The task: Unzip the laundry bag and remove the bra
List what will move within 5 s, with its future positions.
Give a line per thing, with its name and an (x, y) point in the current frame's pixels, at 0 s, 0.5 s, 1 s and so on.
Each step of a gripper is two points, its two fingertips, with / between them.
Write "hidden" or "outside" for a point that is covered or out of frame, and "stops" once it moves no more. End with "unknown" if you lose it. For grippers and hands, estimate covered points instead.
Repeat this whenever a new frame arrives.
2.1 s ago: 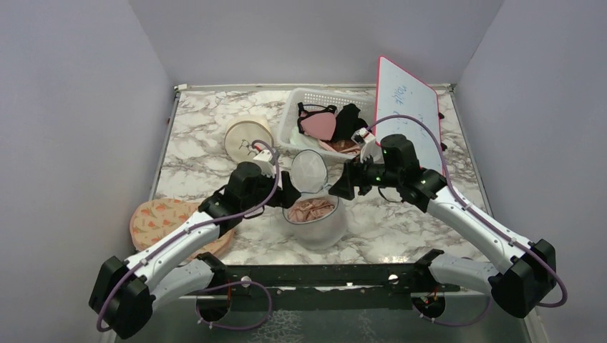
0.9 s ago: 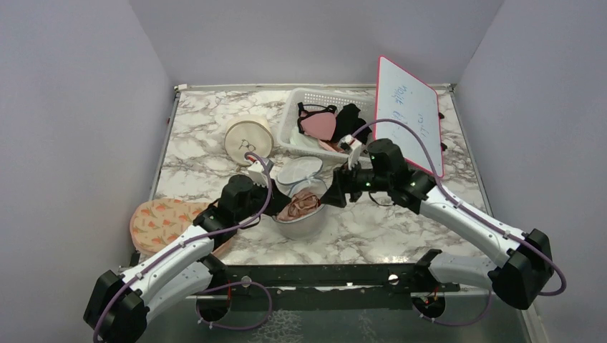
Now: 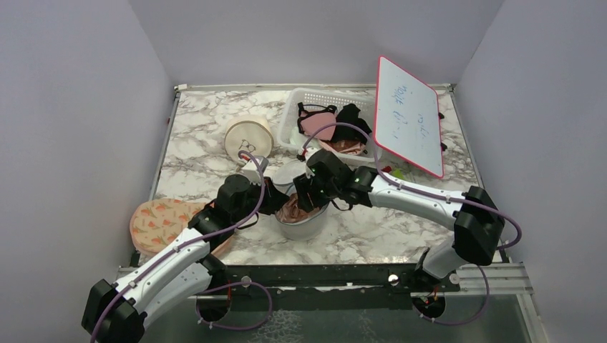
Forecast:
pink satin bra: (299, 209) (298, 210) (297, 210) (297, 209) (295, 208) (296, 206) (298, 197) (300, 177) (309, 146) (315, 115) (315, 126)
robot's right gripper: (299, 206)/(312, 198) (297, 213)/(313, 204) (297, 207)/(306, 202) (300, 203)/(301, 202) (294, 202)/(295, 201) (293, 193)/(294, 192) (293, 185)/(294, 184) (287, 154)/(288, 152) (292, 103)/(293, 102) (309, 69)/(310, 68) (305, 98)/(306, 97)

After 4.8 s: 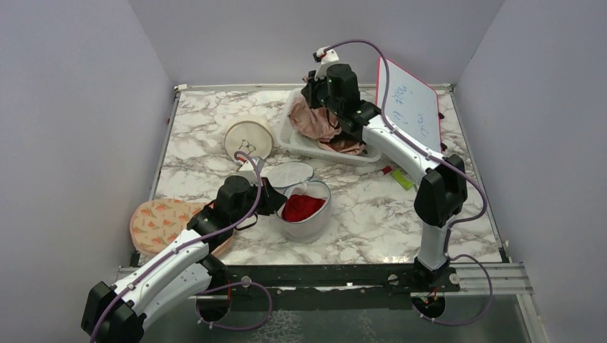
robot's right gripper: (303, 91)/(304, 90) (311, 111)/(311, 110) (312, 125)/(317, 123) (318, 127)/(339, 118) (325, 159)/(343, 148) (306, 198)/(316, 187) (304, 220)/(314, 212) (311, 213)/(331, 202) (312, 218)/(333, 205) (308, 221)/(318, 215) (302, 212)/(304, 210)

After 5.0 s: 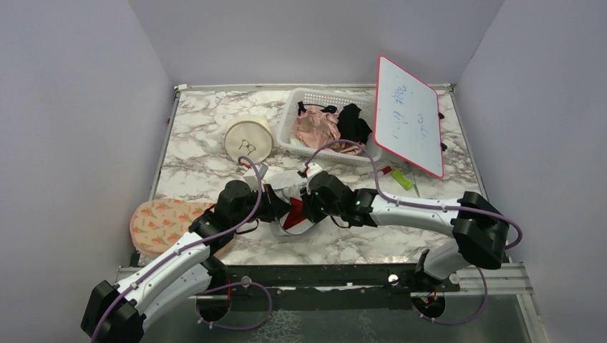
red bra: (298, 212) (299, 215) (297, 216) (298, 216) (300, 216) (299, 214) (301, 213) (298, 199) (292, 177) (304, 109) (312, 83)
robot's right gripper: (302, 212)/(304, 210) (306, 216)/(315, 211) (296, 213)/(311, 200) (291, 210)/(301, 201) (300, 217)/(313, 204) (298, 210)/(302, 207) (297, 206)/(298, 206) (292, 194)/(292, 193) (291, 154)/(292, 153) (307, 68)/(309, 67) (332, 6)/(334, 6)

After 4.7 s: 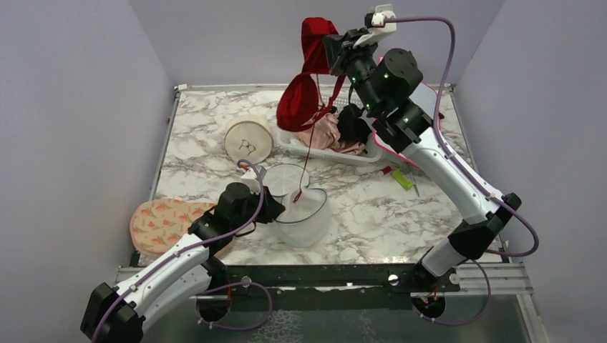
red bra: (308, 81) (314, 84) (319, 95) (322, 117) (324, 127) stops
robot's left gripper: (283, 206)/(285, 207) (283, 207)/(285, 207) (283, 207)/(285, 208) (283, 208)/(285, 208) (284, 208)/(285, 208) (280, 205)/(287, 206) (268, 193)/(294, 196) (256, 173)/(285, 173) (256, 202)/(274, 192) (274, 184)/(278, 182) (274, 163)/(275, 163)
robot's right gripper: (321, 36)/(323, 35) (338, 8)/(340, 7) (322, 81)/(323, 81) (338, 109)/(339, 109) (338, 124)/(339, 124) (338, 133)/(347, 130) (327, 131)/(349, 121) (330, 145)/(352, 132) (332, 147)/(353, 133) (335, 143)/(356, 130) (337, 146)/(358, 133)

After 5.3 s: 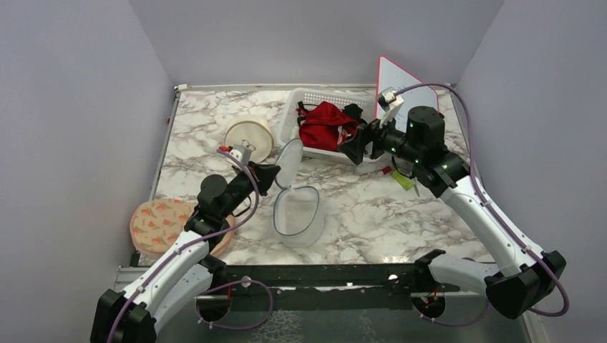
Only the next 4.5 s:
white mesh laundry bag: (298, 202) (298, 211) (297, 220) (298, 226) (295, 221) (294, 219) stops
robot's left gripper: (278, 165)/(280, 166) (283, 181)/(284, 183) (287, 219)/(287, 222) (290, 234)/(289, 237) (295, 217)/(288, 252) (294, 176)/(307, 208) (299, 208)/(303, 210) (293, 229)/(300, 230) (292, 194)/(313, 201) (238, 120)/(275, 125)
robot's right gripper: (339, 146)/(360, 132) (340, 148)/(361, 134) (339, 149)/(360, 136) (338, 149)/(359, 136) (338, 151)/(359, 138) (339, 152)/(359, 139) (340, 153)/(360, 141) (339, 158)/(359, 146) (344, 158)/(364, 144) (375, 148)/(404, 133)

